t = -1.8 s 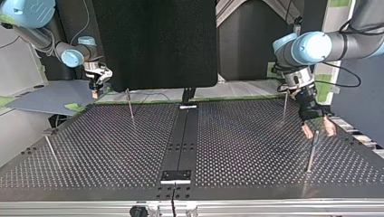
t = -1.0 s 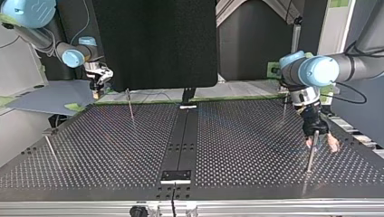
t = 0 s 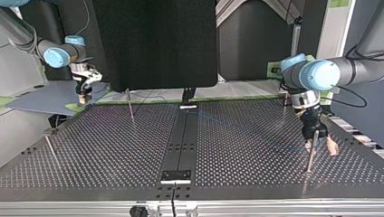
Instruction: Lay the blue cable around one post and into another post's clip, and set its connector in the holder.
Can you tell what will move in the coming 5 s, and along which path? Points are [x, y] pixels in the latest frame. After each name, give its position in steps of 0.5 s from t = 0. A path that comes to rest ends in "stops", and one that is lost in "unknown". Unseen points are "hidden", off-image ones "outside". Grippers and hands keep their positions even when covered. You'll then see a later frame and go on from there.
blue cable: [208, 117] [206, 116] [204, 114] [203, 113] stops
robot's right gripper: [85, 99] [76, 105] [70, 110] [55, 118] [39, 121] [42, 117] [41, 122] [42, 120] [47, 120] [44, 123] [43, 125]

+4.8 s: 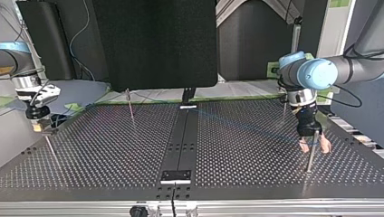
robot's right gripper: [42, 125] [47, 126] [48, 128] stops

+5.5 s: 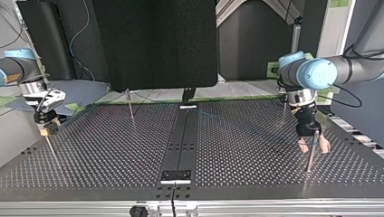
robot's left gripper: [312, 144] [311, 138] [310, 133] [312, 125] [312, 114] [306, 103] [295, 87] [269, 82] [254, 82] [240, 89] [226, 83]

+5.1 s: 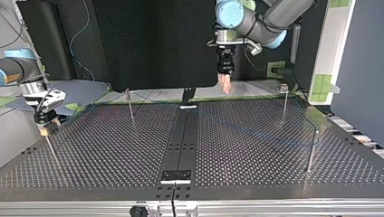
robot's left gripper: [224, 81] [216, 72] [203, 56] [205, 39] [194, 30] [197, 41] [202, 50] [215, 62] [230, 74] [233, 71] [232, 69]

